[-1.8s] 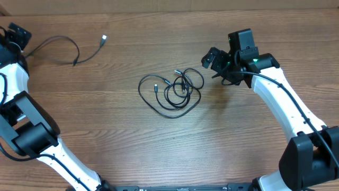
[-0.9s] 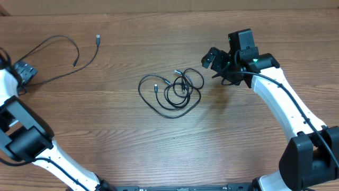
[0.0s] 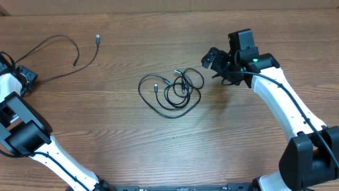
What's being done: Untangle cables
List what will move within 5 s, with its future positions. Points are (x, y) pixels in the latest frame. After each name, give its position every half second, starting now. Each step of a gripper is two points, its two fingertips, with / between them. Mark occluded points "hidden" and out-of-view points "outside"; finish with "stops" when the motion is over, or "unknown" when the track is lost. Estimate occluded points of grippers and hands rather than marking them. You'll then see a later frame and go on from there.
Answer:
black cable with grey plug: (55, 59) (52, 49) (50, 39) (56, 46) (56, 46) (56, 46) (56, 47) (56, 47) (56, 43) stops
robot's left gripper: (22, 88)/(31, 76) (25, 72)/(25, 72) (17, 31)/(17, 31) (12, 66)/(31, 51) (42, 44)/(58, 28) (67, 69)/(67, 69) (68, 77)/(68, 77) (66, 71)/(66, 71) (60, 57)/(61, 57) (61, 64)/(64, 62) (74, 38)/(81, 32)

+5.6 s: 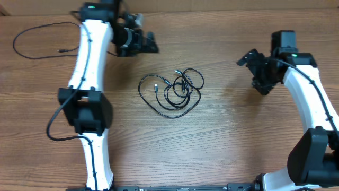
kinked black USB cable: (180, 89) (180, 89) (180, 89) (181, 89) (182, 89) (184, 89) (185, 79) (186, 60) (186, 40) (150, 47) (129, 52)
looped black cable: (170, 96) (170, 96) (170, 96) (170, 96) (170, 96) (170, 96) (170, 93) (168, 89) (167, 84) stops
robot's left gripper: (139, 54)/(160, 51) (169, 68)/(185, 69) (182, 77)/(194, 77) (181, 82)/(191, 82) (182, 83)/(187, 83) (186, 82)/(186, 82) (188, 67)/(188, 67) (174, 50)/(174, 50) (174, 20)/(174, 20) (123, 21)/(123, 21) (122, 18)/(122, 18)
robot's right gripper: (239, 65)/(254, 85) (244, 70)/(259, 91) (244, 70)/(259, 91) (244, 71)/(259, 92) (244, 71)/(259, 92) (244, 74)/(259, 95) (224, 79)/(244, 97) (200, 79)/(220, 94) (186, 74)/(206, 88) (181, 63)/(200, 76) (149, 72)/(165, 69)

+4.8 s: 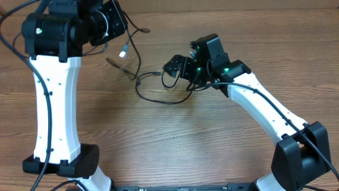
kinked black USB cable: (129, 50) (130, 55) (145, 57) (124, 76) (126, 77) (131, 75) (131, 78) (136, 85) (140, 90) (137, 88) (135, 87)
robot's left gripper: (125, 22)/(125, 22) (126, 21)/(126, 21) (142, 24)/(142, 24) (106, 40)/(106, 40) (108, 42)/(109, 42) (114, 40)/(114, 40) (114, 38)/(114, 38) (100, 55)/(106, 36) (119, 61)/(131, 40) (119, 60)/(130, 40) (119, 58)/(127, 42)
robot's right gripper: (165, 68)/(186, 75) (143, 69)/(155, 62) (151, 66)/(154, 66) (176, 60)/(177, 61) (140, 65)/(154, 60) (133, 70)/(145, 64) (139, 65)/(139, 65) (136, 69)/(136, 69) (132, 62)/(132, 62) (129, 61)/(129, 61) (124, 62)/(124, 62)

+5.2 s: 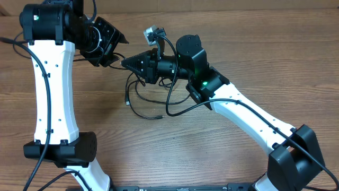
kinked black USB cable: (135, 86) (138, 84) (134, 82) (110, 77) (69, 92) (45, 98) (31, 106) (29, 119) (32, 108) (34, 97) (36, 90)
robot's left gripper: (119, 57)/(127, 43) (122, 52)/(124, 48) (122, 46)/(122, 46) (85, 49)/(85, 49) (32, 62)/(32, 62) outside outside (38, 98)/(38, 98) (62, 81)/(62, 81) (54, 64)/(54, 63) (50, 89)/(57, 80)
robot's right gripper: (124, 62)/(124, 62) (124, 62)/(124, 62) (126, 72)/(143, 67) (161, 64)/(180, 67) (162, 66)/(182, 70) (164, 68)/(185, 73) stops

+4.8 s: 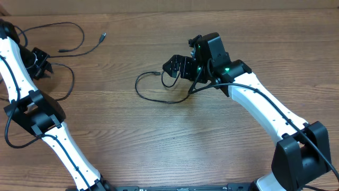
robot's left gripper: (51, 77)/(53, 74) (42, 98)/(57, 82) (37, 116)/(45, 96) (39, 109)/(42, 95) (32, 112)/(35, 102) (33, 111)/(36, 101) (36, 115)/(41, 100) (34, 109)/(38, 101) (38, 101)/(38, 100) (31, 96)/(31, 96) (21, 92)/(21, 92)

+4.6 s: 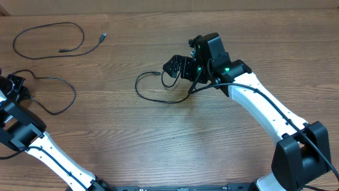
robot's left gripper: (31, 97)/(31, 97) (18, 90)/(18, 89) (21, 87)/(29, 75) (5, 110)/(14, 95) outside outside/(8, 111) (2, 123)/(10, 112) (10, 115)/(12, 110) (15, 109)/(15, 109) (12, 112)/(15, 96) (26, 82)/(23, 63)

